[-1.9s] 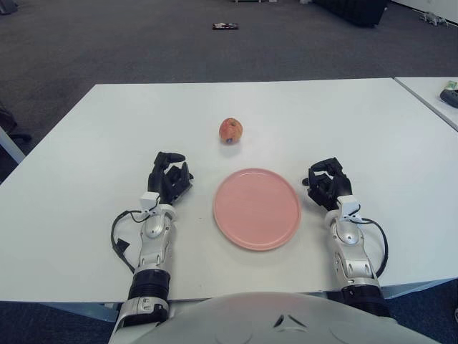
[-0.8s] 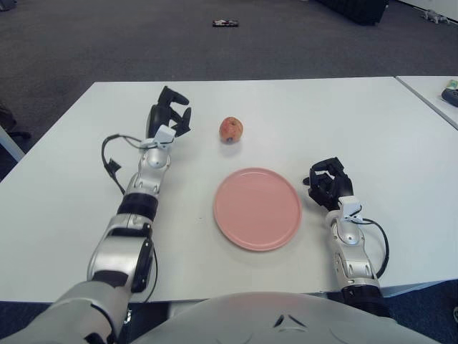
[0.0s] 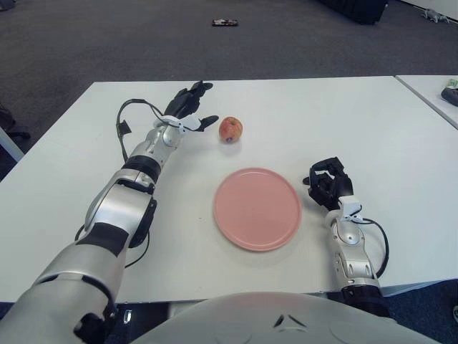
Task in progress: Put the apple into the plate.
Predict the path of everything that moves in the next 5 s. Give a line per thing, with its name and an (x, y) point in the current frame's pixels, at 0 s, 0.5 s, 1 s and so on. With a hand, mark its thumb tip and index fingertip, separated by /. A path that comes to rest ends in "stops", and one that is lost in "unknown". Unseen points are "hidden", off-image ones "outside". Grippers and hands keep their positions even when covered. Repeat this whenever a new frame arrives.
red apple: (230, 130) (230, 130) (230, 130) (231, 130) (232, 130) (232, 130) (233, 130) (234, 130) (233, 133) (230, 136) (227, 140)
left robot hand: (218, 118)/(212, 85) (223, 130)/(218, 87) (231, 142)/(228, 99) (237, 150)/(235, 108) (242, 152)/(238, 112) (246, 154)/(241, 115) (246, 154)/(242, 116) (246, 149)/(244, 120) (243, 146)/(245, 125) (238, 143)/(241, 128) (232, 141)/(236, 129)
right robot hand: (311, 170)/(313, 167) (311, 170)/(313, 167) (311, 170)/(314, 167) (312, 170)/(314, 167) (312, 172)/(315, 169) (315, 173)/(317, 171) (318, 177)/(321, 174) stops

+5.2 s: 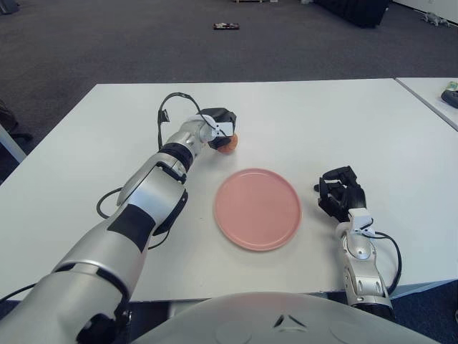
red apple: (226, 141) (230, 138) (234, 136) (235, 133) (236, 133) (236, 133) (238, 133) (241, 134) (241, 140) (240, 146) (238, 148)
left robot hand: (230, 140)/(234, 129) (237, 146)/(241, 128) (244, 151)/(249, 128) (243, 154)/(245, 120) (243, 157)/(243, 119) (245, 158)/(243, 118) (245, 158)/(246, 119) (249, 158)/(253, 123) (249, 160)/(255, 133) (248, 162)/(255, 142) (245, 163)/(254, 144)

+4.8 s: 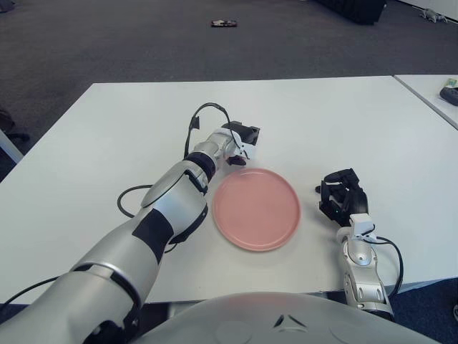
red apple: (239, 148) (237, 148) (234, 146) (232, 144) (225, 141) (225, 134) (232, 123) (241, 134) (249, 162) (252, 184) (251, 201)
left robot hand: (245, 163)/(255, 143) (244, 162)/(253, 144) (243, 160)/(250, 143) (242, 159)/(247, 141) (237, 156)/(240, 140) (235, 147)/(239, 131) (240, 137)/(247, 119) (245, 152)/(259, 133) (249, 183)/(269, 166) (247, 206)/(271, 193) (244, 221)/(270, 211)

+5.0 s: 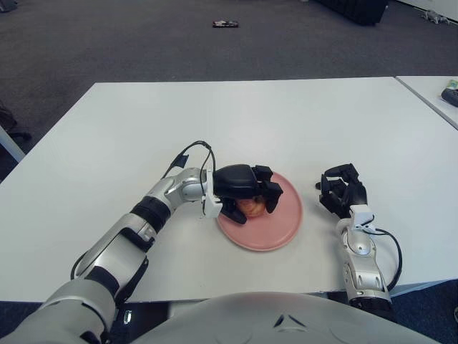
red apple: (251, 201) (254, 206) (256, 210) (259, 215) (262, 223) (262, 227) (260, 225) (257, 223) (255, 220) (251, 221) (250, 220)
pink plate: (259, 210) (261, 215) (263, 221) (265, 226) stops
left robot hand: (244, 221)/(270, 211) (247, 225)/(279, 211) (251, 229)/(288, 211) (254, 233)/(298, 211) (255, 223)/(300, 201) (255, 212)/(301, 186) (245, 186)/(280, 159) (218, 142)/(229, 121) (192, 97)/(179, 84) (180, 130)/(180, 117) (185, 140)/(185, 132)

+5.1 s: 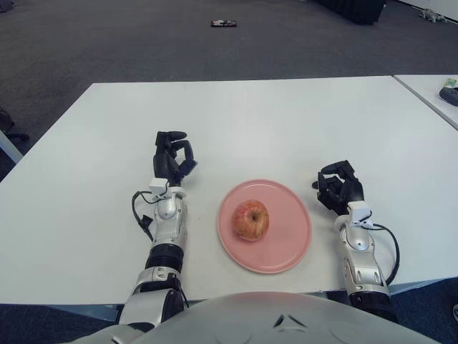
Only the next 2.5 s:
left robot hand: (187, 141)/(186, 135) (193, 152)/(192, 146) (200, 156)/(200, 150) (199, 158)/(199, 151) (198, 158)/(197, 152) (195, 158)/(194, 152)

